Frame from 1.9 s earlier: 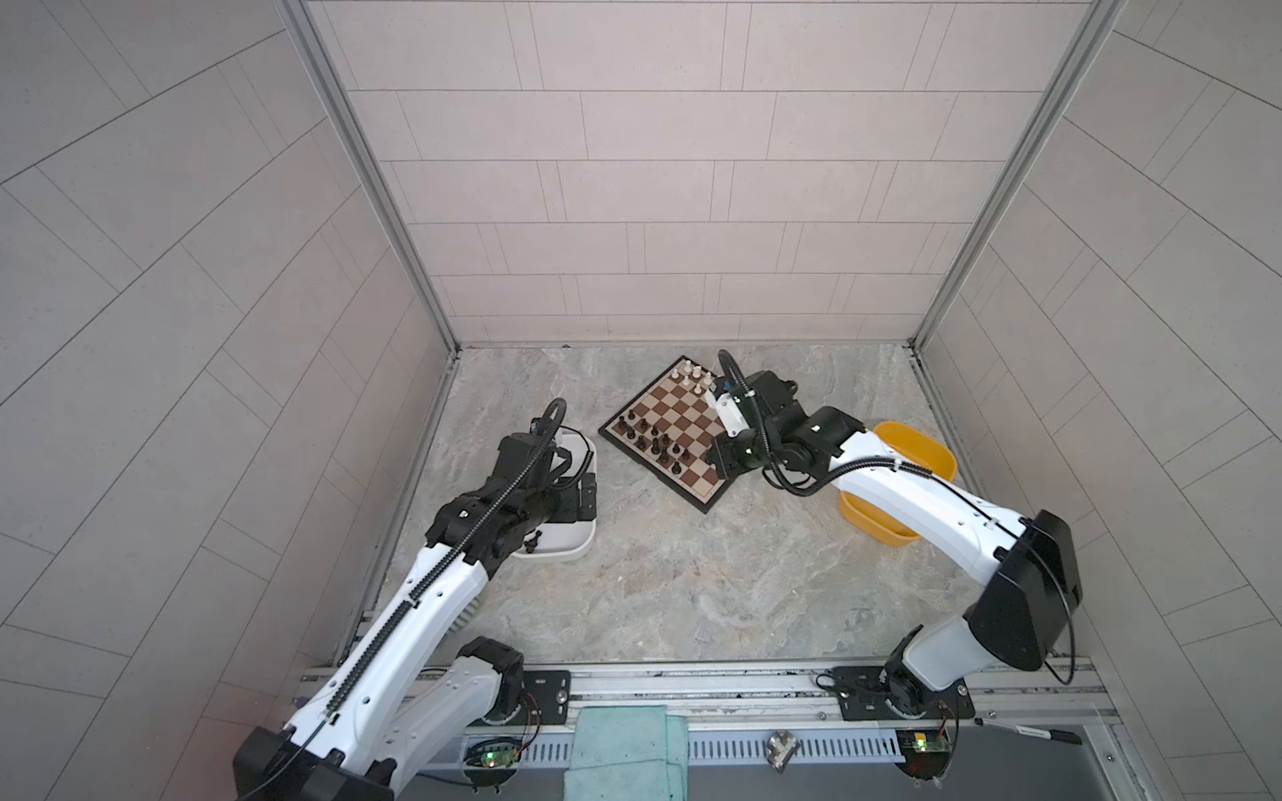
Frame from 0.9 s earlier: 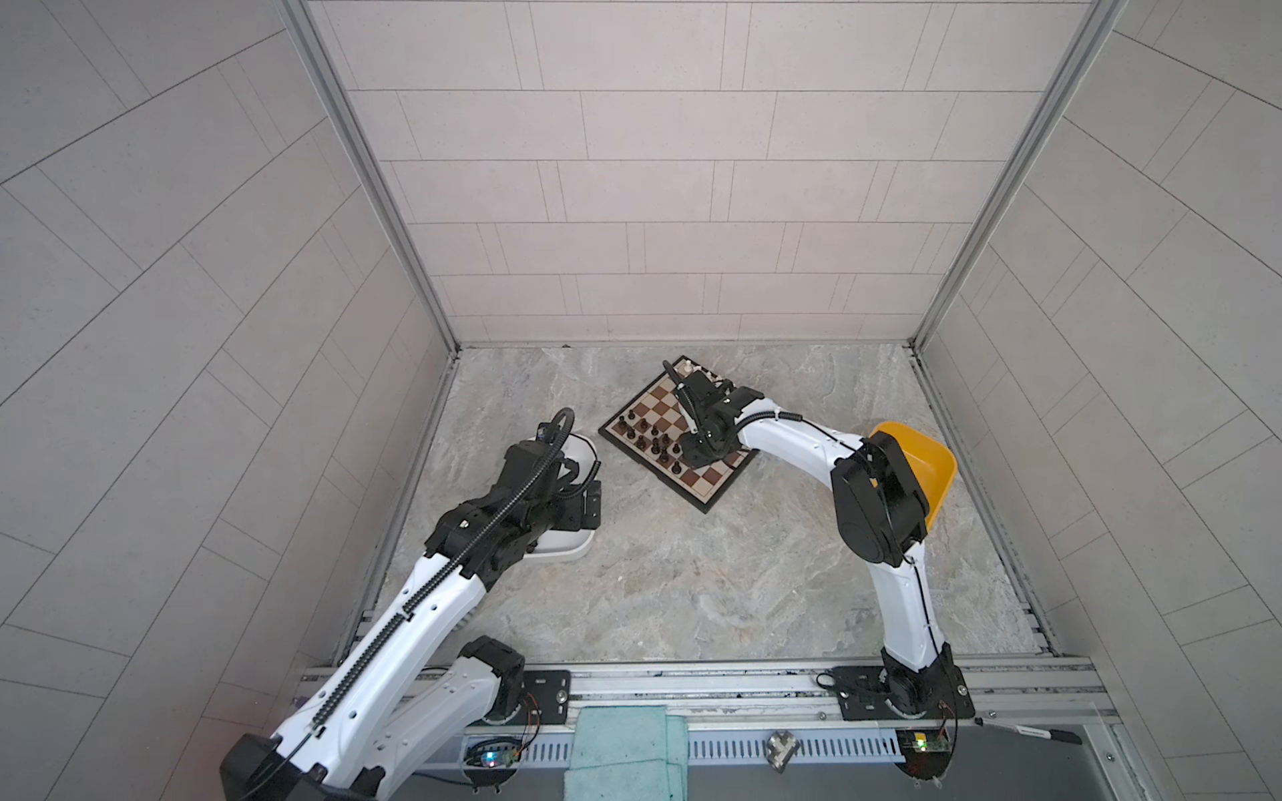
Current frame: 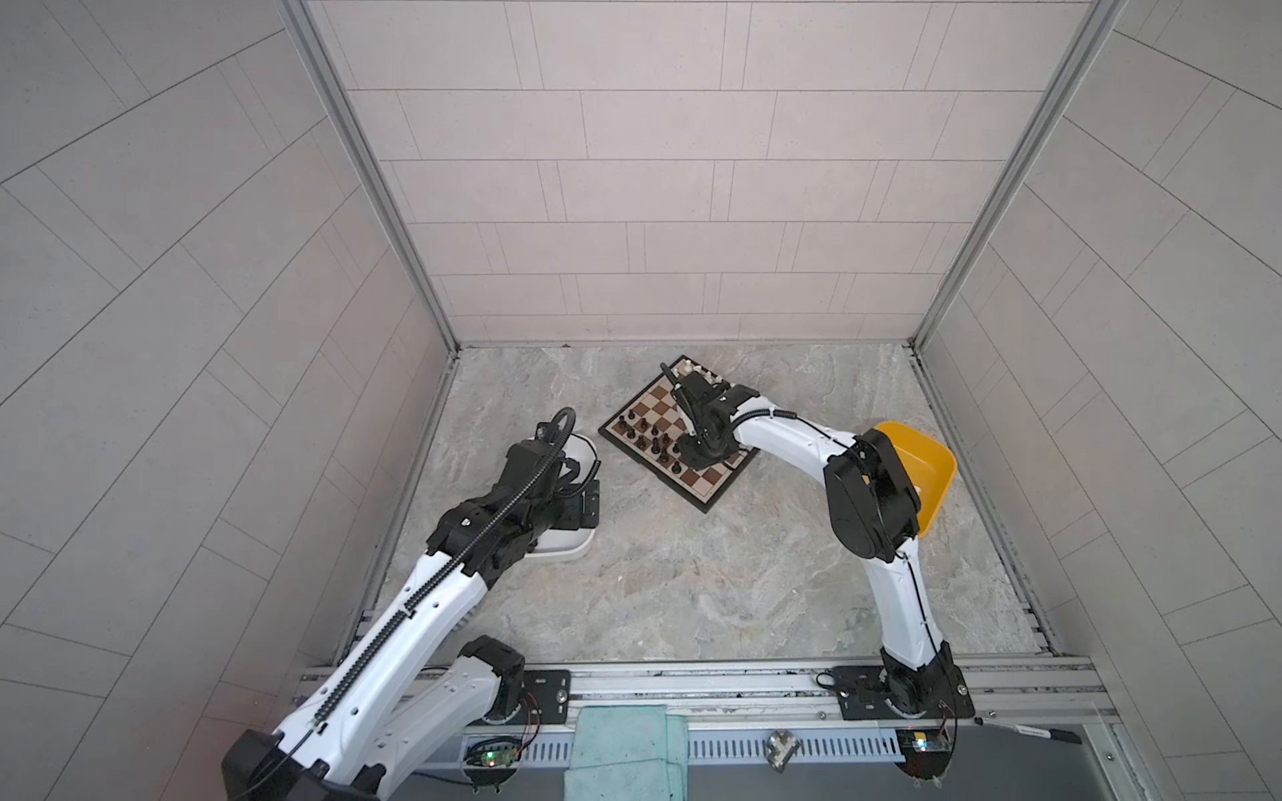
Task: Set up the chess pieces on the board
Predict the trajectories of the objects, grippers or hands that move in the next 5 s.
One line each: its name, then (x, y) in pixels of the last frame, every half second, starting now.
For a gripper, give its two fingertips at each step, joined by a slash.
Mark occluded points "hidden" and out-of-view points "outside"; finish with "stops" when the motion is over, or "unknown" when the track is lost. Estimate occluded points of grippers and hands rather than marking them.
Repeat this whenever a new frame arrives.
black chess piece: hidden hidden (555, 517) (555, 517) (555, 517) (556, 510) (583, 461) (613, 437) (622, 435) (638, 437) hidden
left gripper: (595, 523)/(595, 489) (580, 519)/(585, 493) (537, 521)/(563, 509) (540, 520)/(562, 509) (546, 519)/(559, 510) (550, 512)/(560, 504) (577, 464)/(583, 456) (609, 441)/(611, 433) (615, 439)/(617, 431) (612, 445)/(624, 421) (607, 486)/(616, 454)
right gripper: (685, 463)/(677, 453) (708, 448)/(700, 428) (727, 467)/(721, 448) (725, 462)/(719, 444) (722, 459)/(717, 441) (721, 457)/(717, 439) (700, 457)/(698, 437) (651, 453)/(650, 433) (627, 444)/(627, 431) (639, 443)/(639, 433) (685, 456)/(681, 449)

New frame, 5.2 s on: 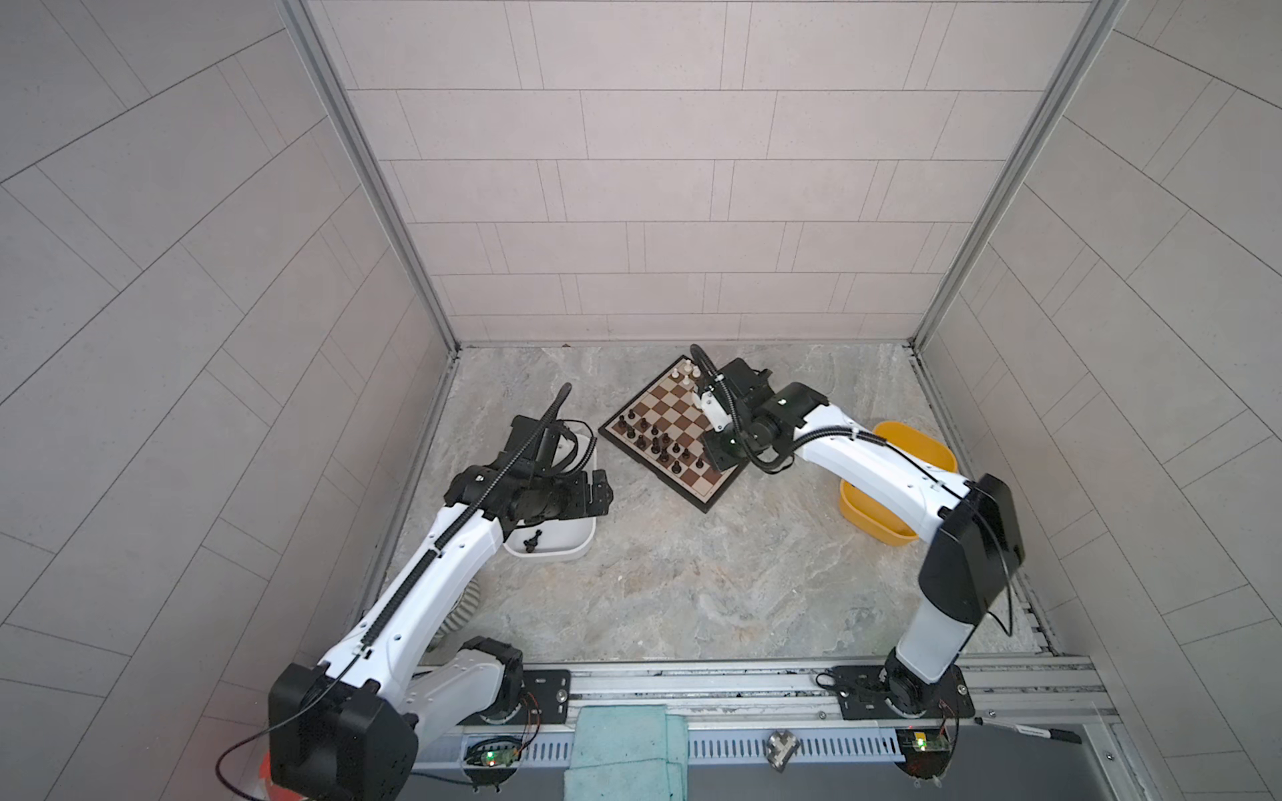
black chess piece: (531, 541) (531, 541) (531, 541) (531, 541) (531, 541) (531, 541) (531, 541) (545, 543) (579, 548) (599, 537) hidden
left gripper: (605, 511)/(609, 479) (605, 520)/(608, 488) (603, 519)/(605, 487) (596, 515)/(599, 484) (568, 495)/(580, 469) (541, 476)/(560, 454) (522, 465)/(546, 445) (516, 479)/(541, 458) (511, 509)/(537, 485) (512, 492)/(538, 468) (525, 433)/(549, 412)
right gripper: (711, 465)/(705, 459) (686, 476)/(680, 470) (683, 475)/(677, 468) (678, 480)/(667, 471) (641, 505)/(628, 494) (605, 530)/(588, 517) (581, 545)/(562, 529) (587, 534)/(569, 516) (609, 509)/(593, 491) (615, 512)/(598, 494) (628, 586)/(608, 568)

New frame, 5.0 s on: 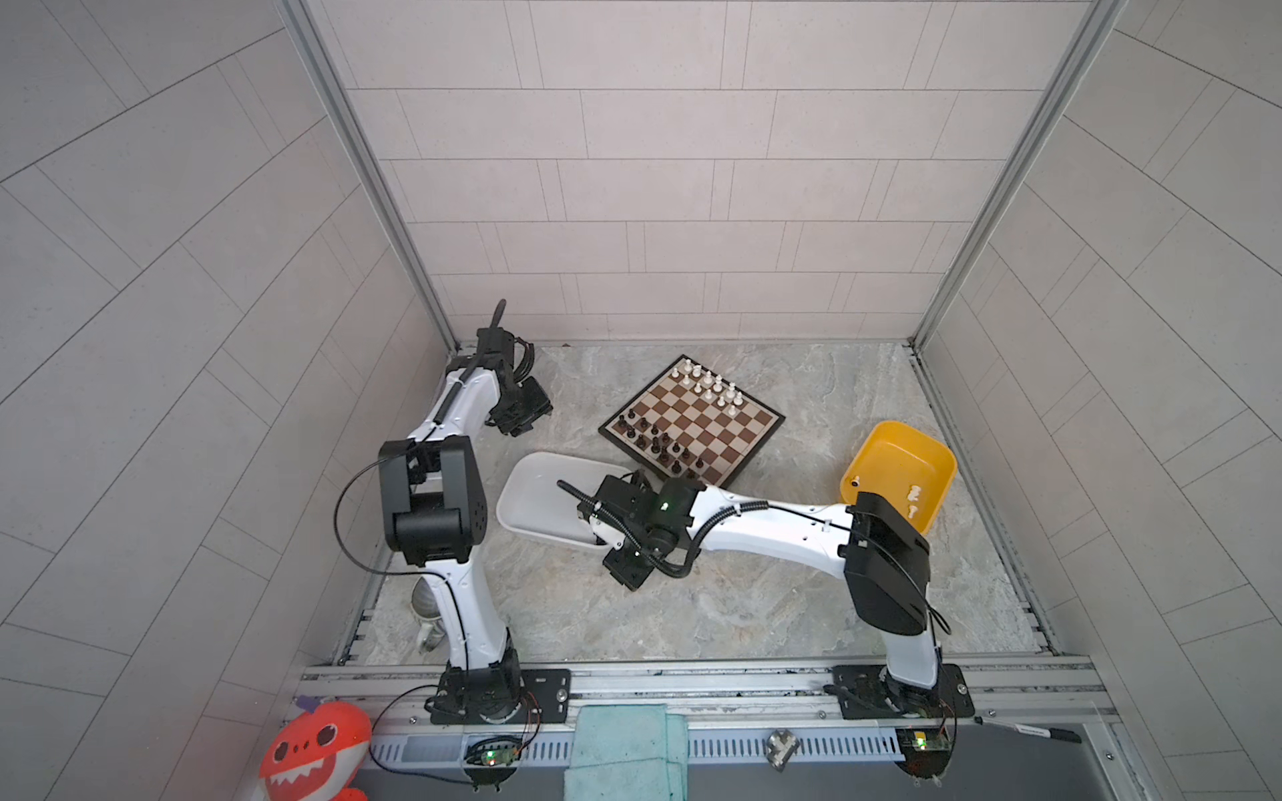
black chess piece: hidden hidden (603, 529) (611, 517) (608, 501) (595, 488) (560, 495) (557, 497) (555, 497) (544, 505) (531, 519)
left gripper: (525, 433)/(549, 411) (533, 445)/(557, 427) (529, 477)/(555, 463) (523, 494)/(549, 476) (515, 504)/(541, 484) (509, 520)/(535, 501) (507, 505)/(534, 489) (534, 497)/(563, 488) (540, 493)/(565, 487) (544, 495)/(564, 490) (552, 494)/(564, 490)
right gripper: (629, 587)/(609, 569) (611, 583)/(591, 563) (617, 567)/(599, 547) (634, 533)/(618, 515) (630, 507)/(614, 491) (624, 489)/(608, 471) (617, 487)/(600, 468) (669, 477)/(655, 457) (716, 497)/(707, 477) (716, 489)/(708, 471) (713, 484)/(707, 466)

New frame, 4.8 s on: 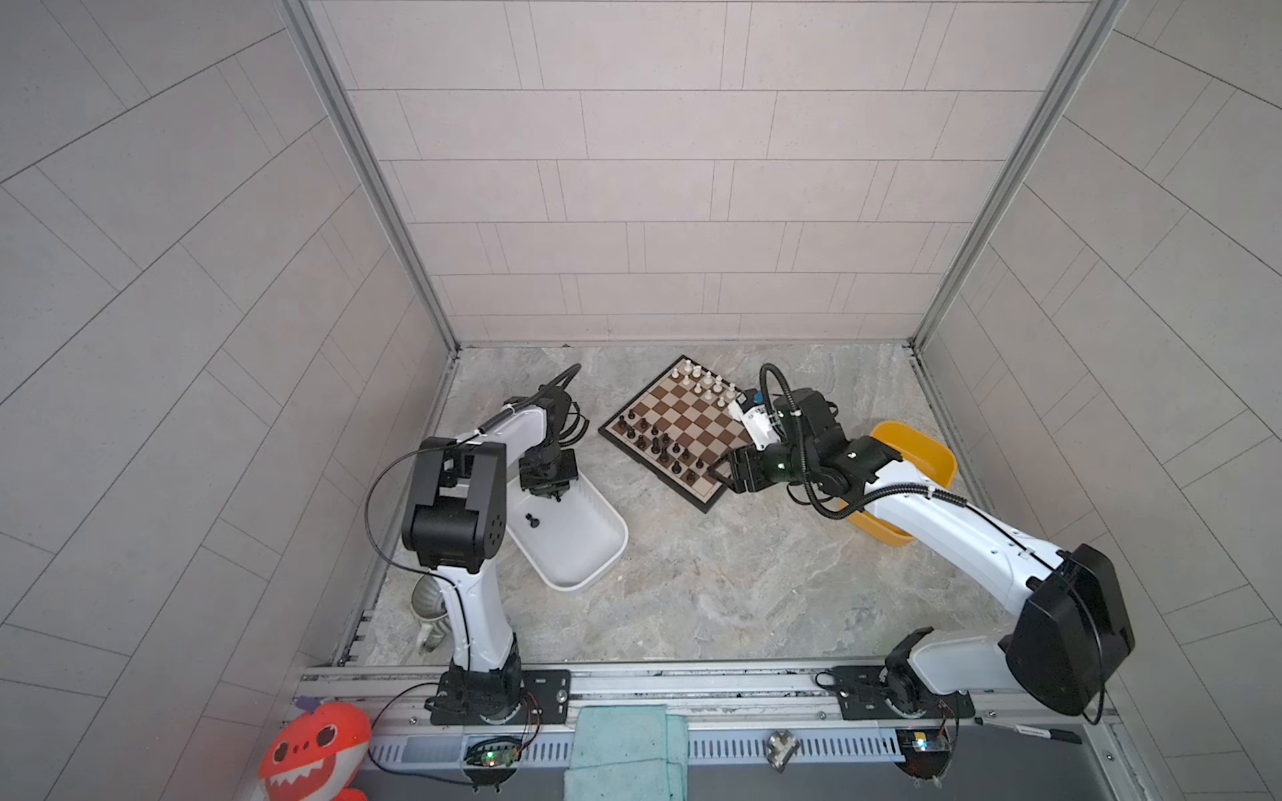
left gripper: (549, 497)/(561, 493) (559, 490)/(569, 484) (569, 492)/(577, 486) (576, 485)/(582, 479) (579, 479)/(583, 471) (579, 479)/(583, 471) (573, 485)/(581, 469) (575, 458)/(588, 437) (591, 490)/(594, 460) stops
right gripper: (717, 483)/(711, 465) (705, 486)/(699, 470) (636, 515)/(630, 499) (588, 502)/(586, 486) (583, 488)/(581, 475) (583, 481)/(583, 473) (585, 481)/(585, 473) (670, 449)/(668, 441) (714, 456)/(708, 450) (714, 463)/(708, 457) (708, 467)/(702, 461)

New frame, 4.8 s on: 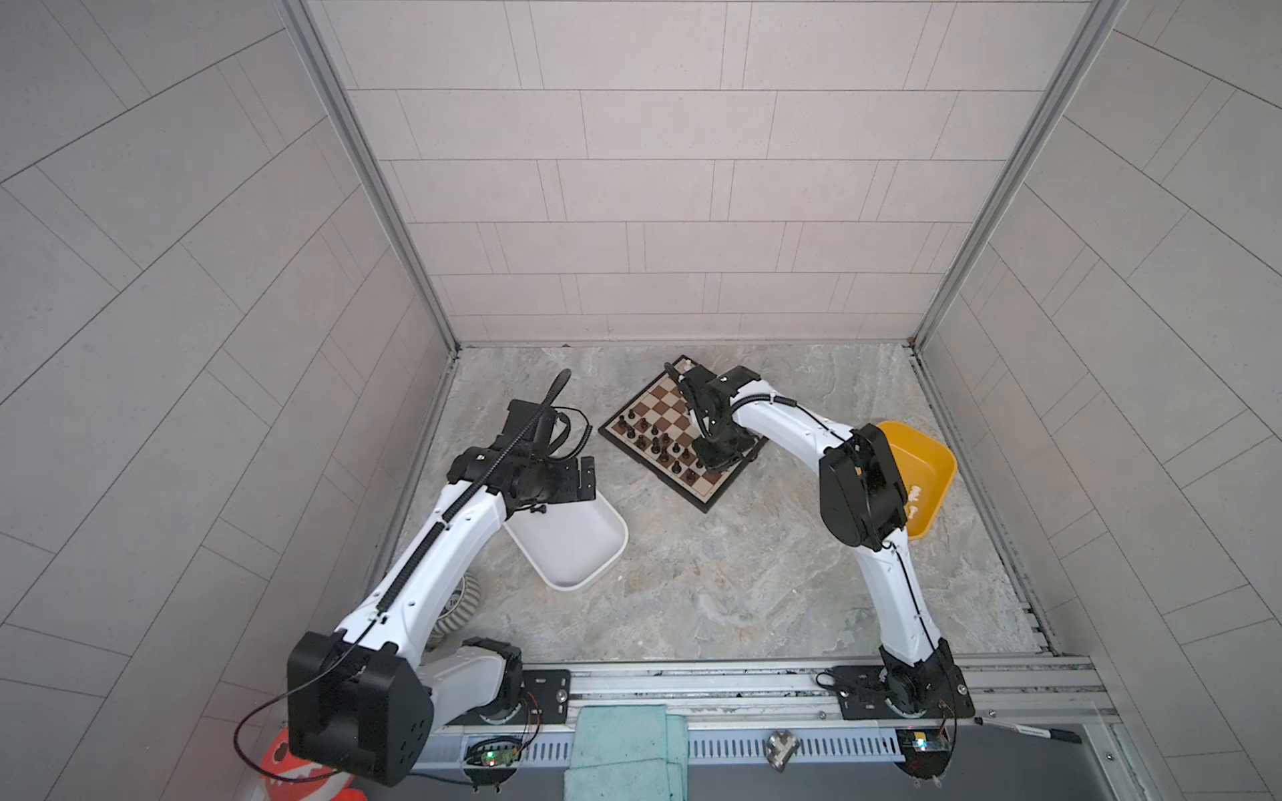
left gripper: (593, 495)/(593, 463) (593, 495)/(593, 463) (592, 495)/(592, 463) (580, 500)/(584, 470) (546, 515)/(563, 494) (531, 522)/(552, 506) (532, 521)/(547, 511) (532, 521)/(544, 515) (542, 505)/(553, 499) (633, 463)/(640, 456) (691, 457)/(695, 449)
right gripper: (709, 467)/(703, 461) (708, 468)/(702, 462) (707, 469)/(698, 461) (710, 469)/(698, 458) (718, 472)/(707, 457) (726, 481)/(718, 463) (720, 475)/(712, 457) (720, 474)/(712, 456) (727, 465)/(721, 446) (747, 437)/(745, 418) (736, 446)/(734, 428)

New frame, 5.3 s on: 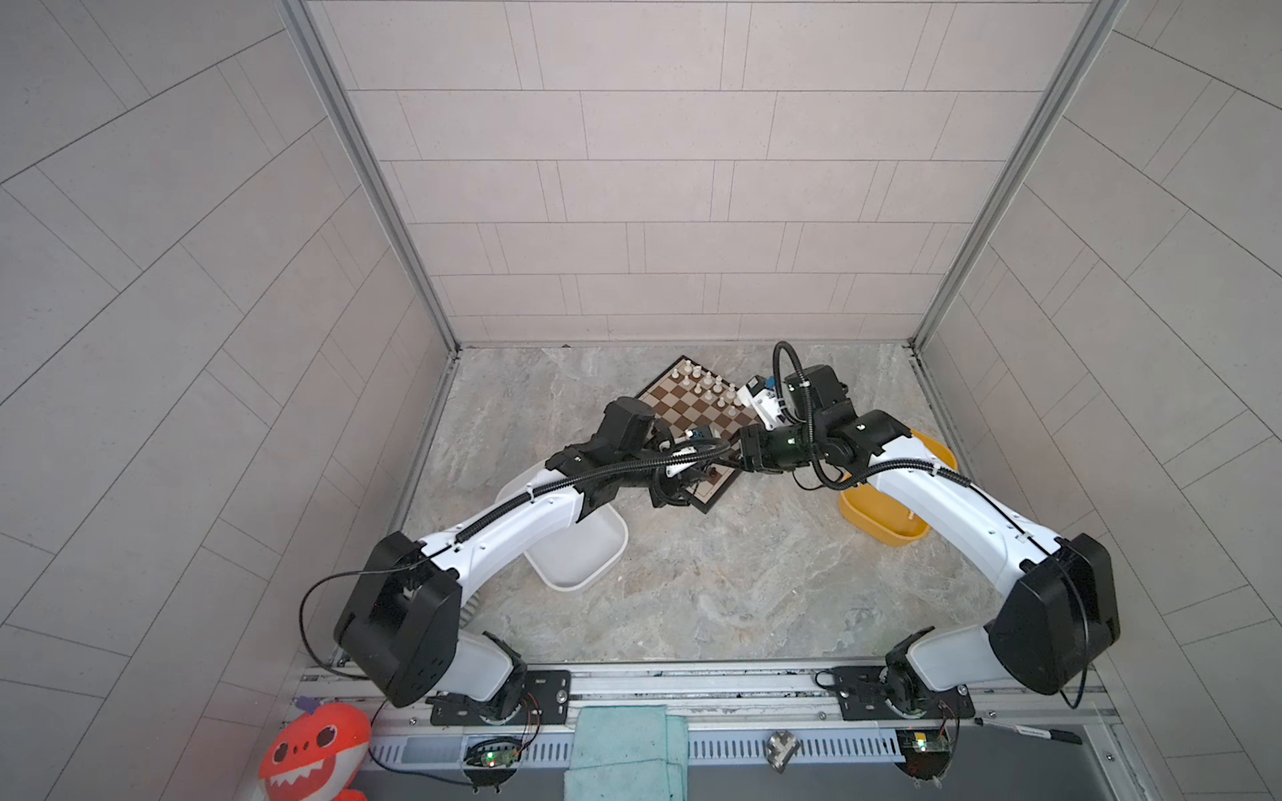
left gripper: (717, 461)/(719, 453) (715, 467)/(717, 459) (712, 472)/(715, 462) (704, 479)/(712, 457) (664, 492)/(670, 464) (615, 506)/(619, 473) (603, 507)/(607, 473) stops
right gripper: (721, 463)/(719, 445) (717, 469)/(715, 454) (717, 471)/(715, 461) (715, 471)/(713, 462) (712, 481)/(708, 474) (708, 494)/(700, 488) stops

